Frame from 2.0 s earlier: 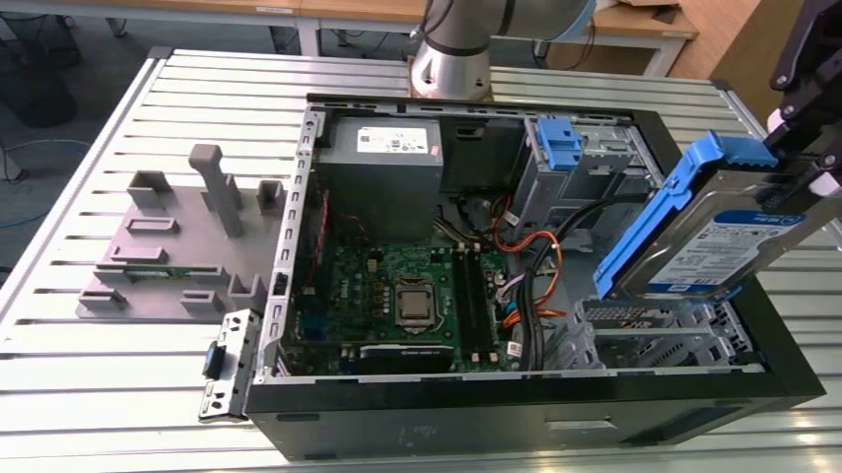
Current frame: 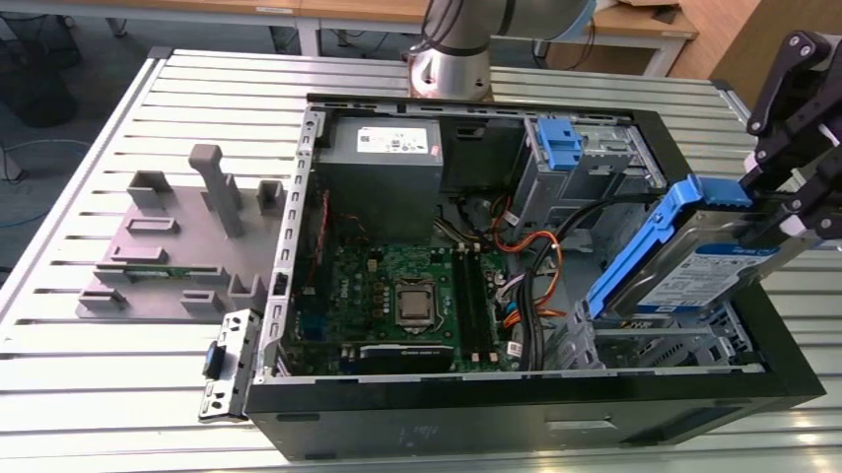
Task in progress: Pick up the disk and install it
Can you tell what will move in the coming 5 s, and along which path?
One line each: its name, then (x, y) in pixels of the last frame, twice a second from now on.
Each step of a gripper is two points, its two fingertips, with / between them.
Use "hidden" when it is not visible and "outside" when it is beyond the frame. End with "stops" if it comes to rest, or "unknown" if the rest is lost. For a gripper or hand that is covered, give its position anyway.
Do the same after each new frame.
hard disk in blue caddy: (693, 254) (692, 254) (691, 255) (690, 255) (690, 256) (689, 258) (687, 261) (683, 267) (678, 273) (673, 279) (669, 285)
black two-finger gripper: (734, 230)/(743, 242) (733, 231)/(742, 243) (732, 232)/(741, 244) (730, 234)/(740, 246) (729, 235)/(738, 247) (728, 237)/(737, 249) (725, 241)/(734, 252) (717, 247)/(726, 259) (710, 254)/(719, 265) (702, 261)/(711, 272) (694, 268)/(704, 279)

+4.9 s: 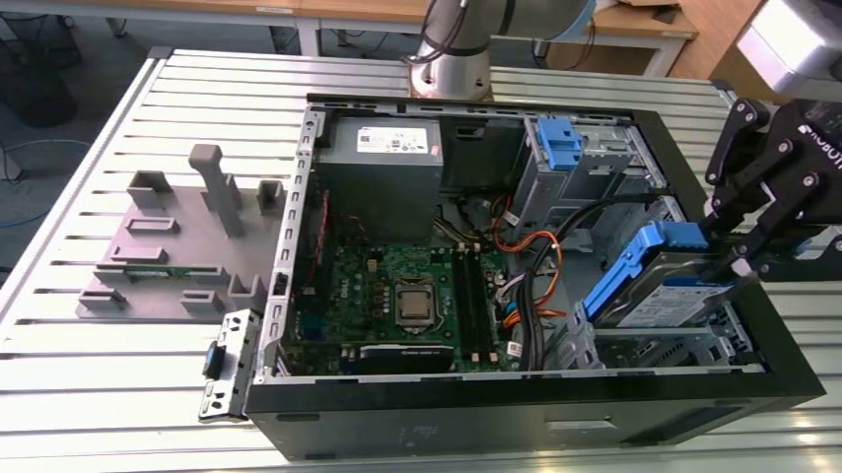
hard disk in blue caddy: (670, 284) (665, 291) (661, 297) (656, 302) (653, 308) (650, 312) (646, 317) (637, 328) (624, 343) stops
black two-finger gripper: (696, 267)/(705, 277) (688, 273)/(698, 284) (682, 279)/(691, 290) (677, 285)/(684, 295) (671, 291)/(679, 301) (666, 295)/(674, 305) (662, 298)/(670, 309) (655, 280)/(672, 313) (653, 274)/(673, 315) (650, 273)/(668, 315) (647, 273)/(665, 314)

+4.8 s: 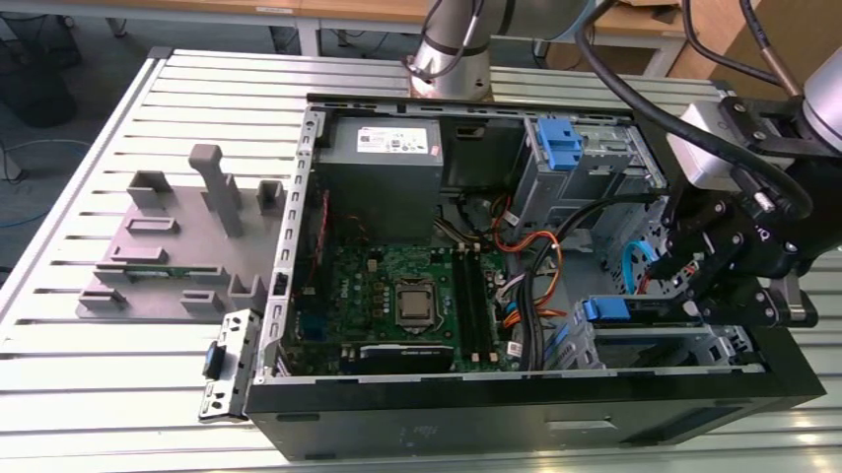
black two-finger gripper: (647, 273)/(666, 314) (646, 272)/(664, 313) (645, 272)/(663, 313) (646, 271)/(665, 312) (650, 270)/(669, 309) (650, 266)/(669, 304) (650, 260)/(668, 298) (649, 255)/(666, 292) stops

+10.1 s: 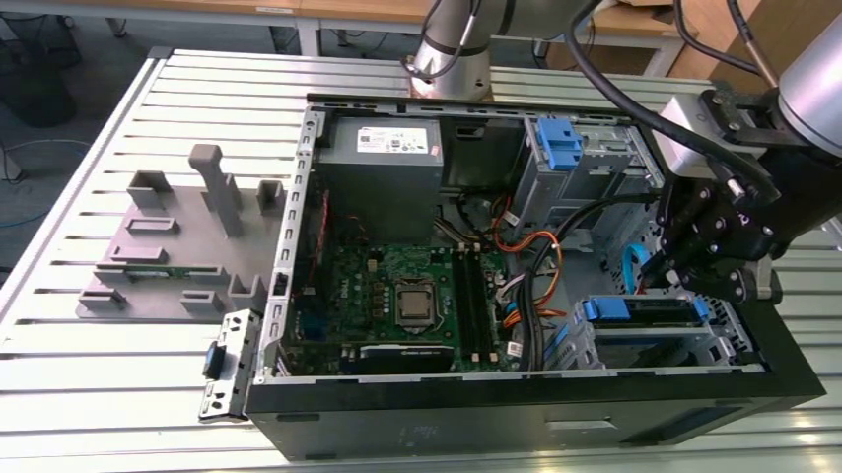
black two-finger gripper: (641, 275)/(647, 285) (642, 276)/(649, 286) (644, 277)/(651, 287) (646, 278)/(653, 288) (647, 279)/(654, 289) (647, 281)/(654, 292) (647, 283)/(654, 294) (646, 286)/(653, 297) stops

